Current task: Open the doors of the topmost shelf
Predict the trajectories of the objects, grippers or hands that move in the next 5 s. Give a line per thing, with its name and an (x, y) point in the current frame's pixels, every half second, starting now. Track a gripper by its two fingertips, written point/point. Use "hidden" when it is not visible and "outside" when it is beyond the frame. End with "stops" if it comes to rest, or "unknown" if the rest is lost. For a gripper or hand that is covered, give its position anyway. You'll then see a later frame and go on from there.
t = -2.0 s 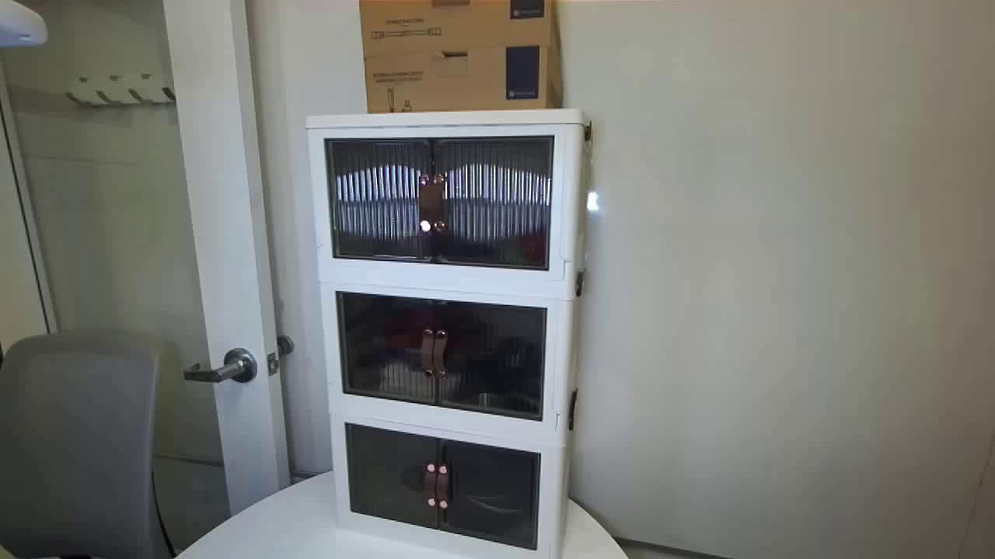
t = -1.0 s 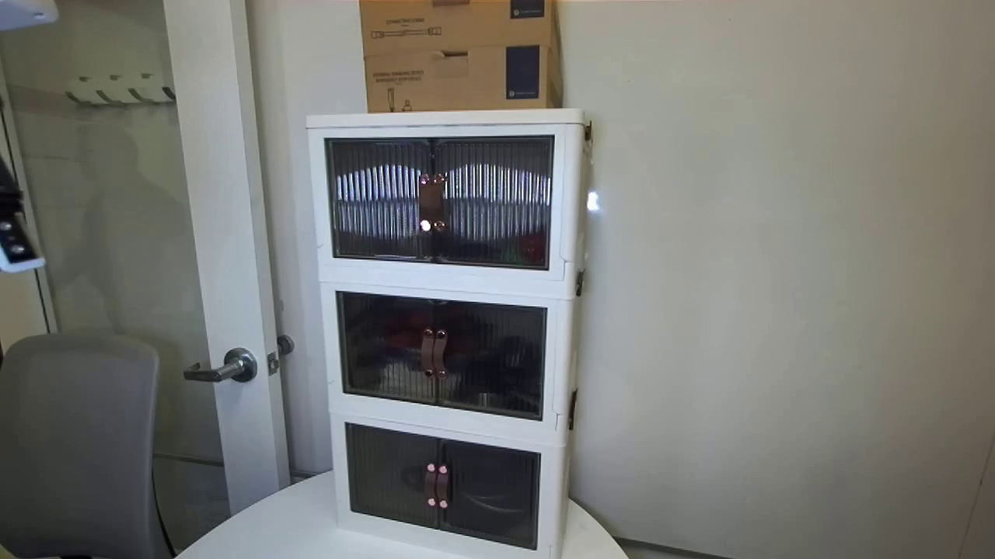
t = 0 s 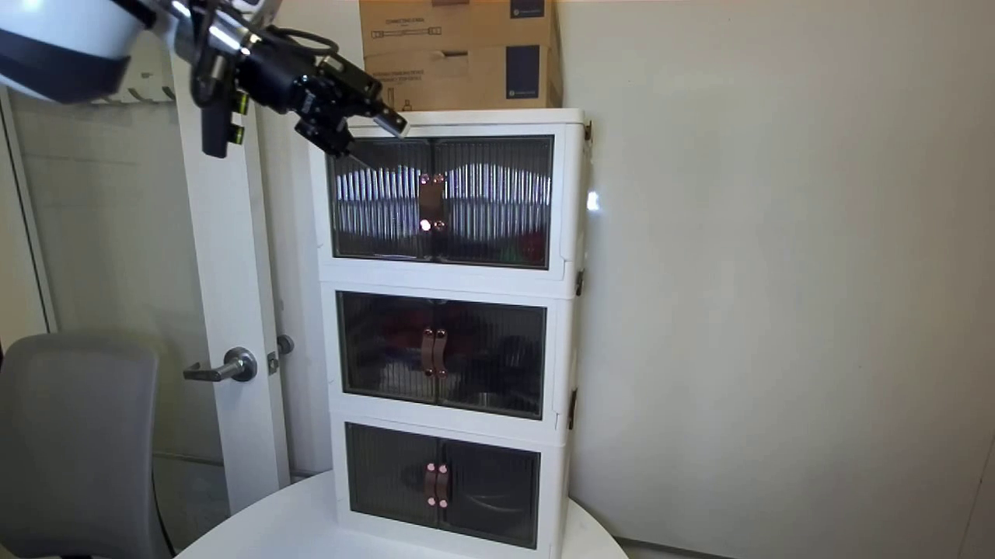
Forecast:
ribbed translucent cabinet door with brown handle: (379, 199) (379, 199) (379, 199) (379, 199) (379, 199) (375, 199) (371, 200) (357, 200) (324, 199) (290, 199) (289, 199)
gripper: (406, 135)/(381, 165) (428, 164)/(404, 189) (426, 167)/(404, 191) (446, 173)/(423, 198) (454, 191)/(433, 208) (445, 201)/(437, 207) (437, 204)/(434, 206) (417, 219)/(414, 221) (359, 228)/(355, 230) (274, 229)/(269, 230) (269, 230)/(262, 231)

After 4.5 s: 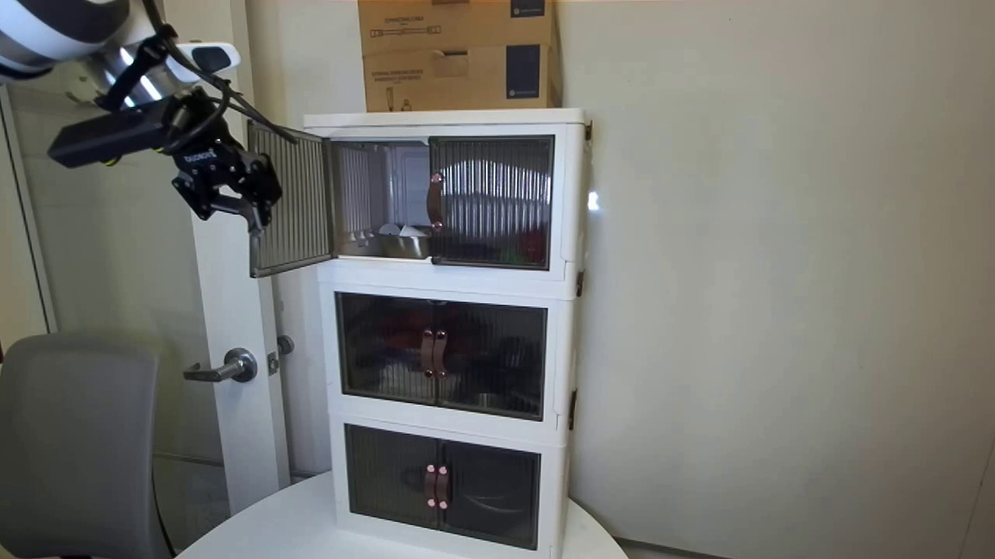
gripper: (272, 229)/(267, 230) (269, 229)/(262, 231) (273, 233)/(231, 243) (276, 226)/(215, 242) (257, 223)/(187, 242) (221, 207)/(144, 223) (183, 198)/(93, 207) (210, 229)/(97, 226) (349, 202)/(252, 203) (442, 201)/(373, 206) (445, 187)/(386, 188)

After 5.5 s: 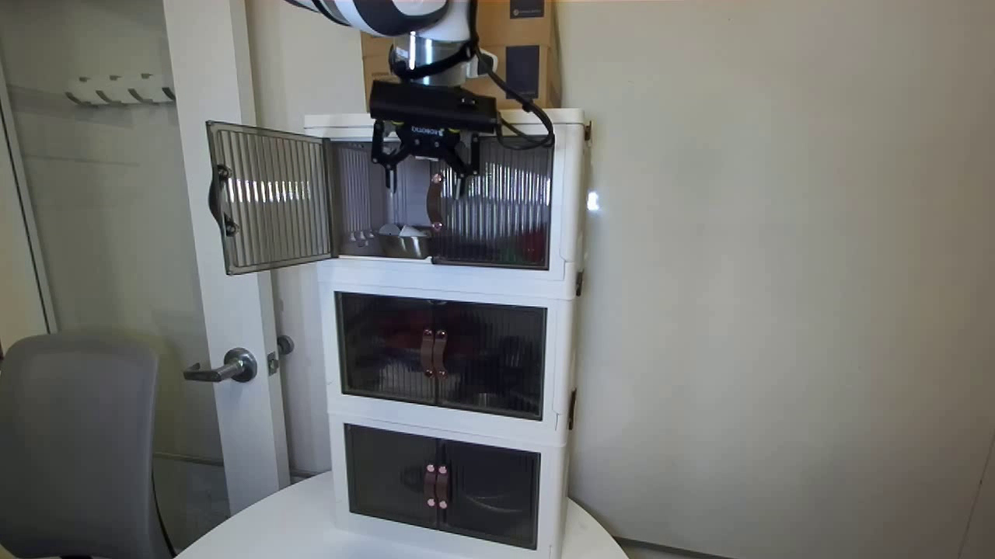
gripper: (458, 201)/(399, 195) (461, 209)/(406, 204) (444, 221)/(390, 215) (441, 219)/(416, 217) (439, 213)/(435, 213) (442, 213)/(437, 212) (455, 203)/(450, 203) (451, 198)/(428, 199) (483, 170)/(434, 181) (433, 140)/(393, 161) (403, 185)/(374, 205)

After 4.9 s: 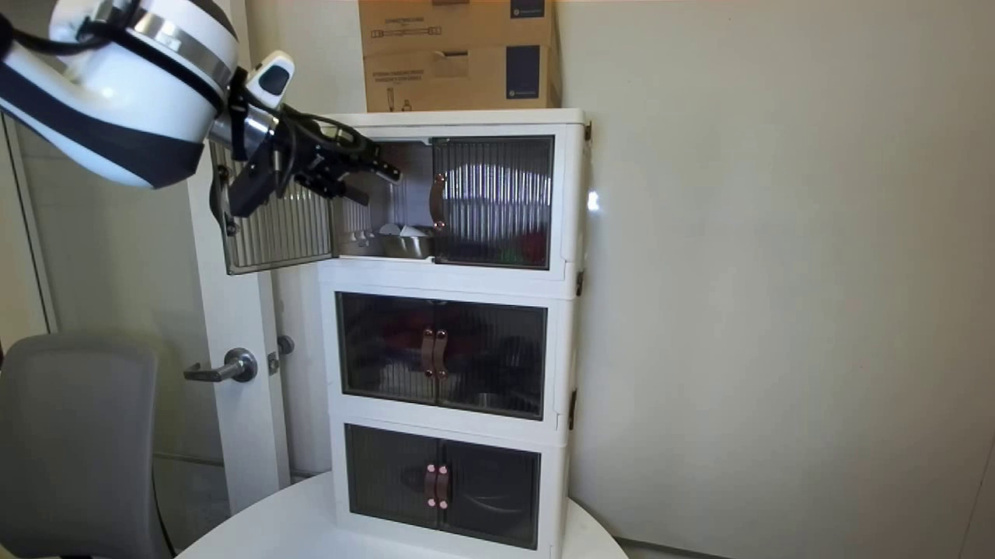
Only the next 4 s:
gripper: (400, 180)/(370, 200) (433, 192)/(405, 212) (459, 185)/(436, 203) (456, 196)/(447, 202) (456, 200)/(454, 202) (469, 198)/(466, 200) (510, 182)/(508, 184) (558, 170)/(546, 179) (508, 211)/(479, 212)

